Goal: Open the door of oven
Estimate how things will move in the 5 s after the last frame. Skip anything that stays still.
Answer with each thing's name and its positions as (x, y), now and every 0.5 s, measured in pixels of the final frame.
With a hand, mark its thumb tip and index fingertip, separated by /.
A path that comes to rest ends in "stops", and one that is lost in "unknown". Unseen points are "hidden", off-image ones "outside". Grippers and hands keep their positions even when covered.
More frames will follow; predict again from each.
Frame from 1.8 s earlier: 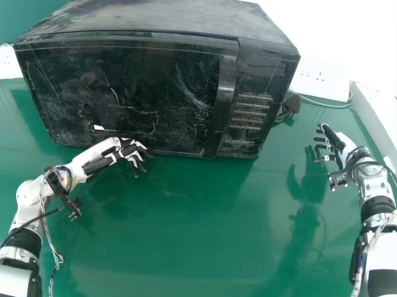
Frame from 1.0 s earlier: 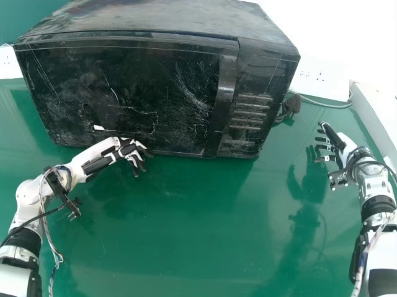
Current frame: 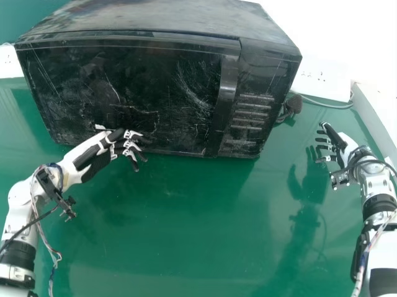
left robot hand: (122, 131)/(151, 142) (112, 120)/(151, 134) (104, 111)/(153, 129) (107, 111)/(159, 126) (112, 111)/(166, 123) (130, 111)/(179, 120) (142, 108)/(184, 117) (153, 107)/(191, 114) (163, 104)/(196, 112) (171, 104)/(201, 113) (181, 107)/(207, 114)

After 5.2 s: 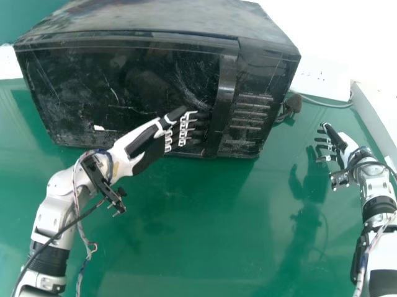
black microwave oven door: (130, 93) (130, 93) (130, 93) (130, 93) (130, 93) (130, 93) (130, 93) (128, 96) (126, 100) (125, 104) (124, 108)
left robot hand: (185, 108)/(210, 114) (194, 105)/(215, 111) (203, 102)/(222, 111) (210, 100)/(231, 111) (217, 99)/(238, 113) (218, 100)/(241, 116) (217, 101)/(241, 119) (217, 104)/(239, 126) (214, 112)/(237, 136) (211, 120)/(234, 145) (202, 128)/(230, 155)

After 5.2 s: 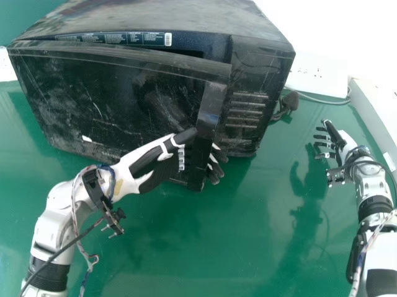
black microwave oven door: (123, 110) (119, 113) (116, 115) (112, 118) (106, 121) (101, 125) (97, 130) (93, 134) (78, 144) (56, 149) (37, 159)
left robot hand: (197, 131)/(227, 160) (185, 135)/(218, 166) (173, 139)/(209, 171) (162, 143)/(200, 176) (145, 145)/(185, 182) (131, 150)/(171, 193) (115, 157)/(158, 199) (99, 165)/(145, 204) (64, 181)/(96, 226) (11, 177)/(47, 234) (0, 179)/(7, 223)
right robot hand: (326, 121)/(321, 121) (324, 121)/(319, 121) (322, 120)/(317, 120) (320, 120)/(315, 119) (317, 120)/(312, 120) (317, 120)/(312, 119) (318, 119)/(312, 119) (318, 119)/(312, 118) (318, 119)/(312, 119) (319, 121)/(313, 120) (321, 123)/(316, 122)

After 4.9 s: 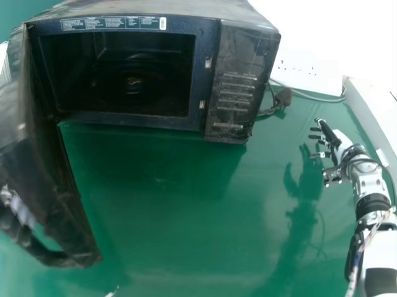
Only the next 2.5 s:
black microwave oven door: (37, 156) (37, 173) (52, 176) stops
left robot hand: (0, 179)/(7, 223) outside outside outside outside (0, 147)/(12, 138)
right robot hand: (321, 121)/(315, 120) (324, 130)/(319, 129) stops

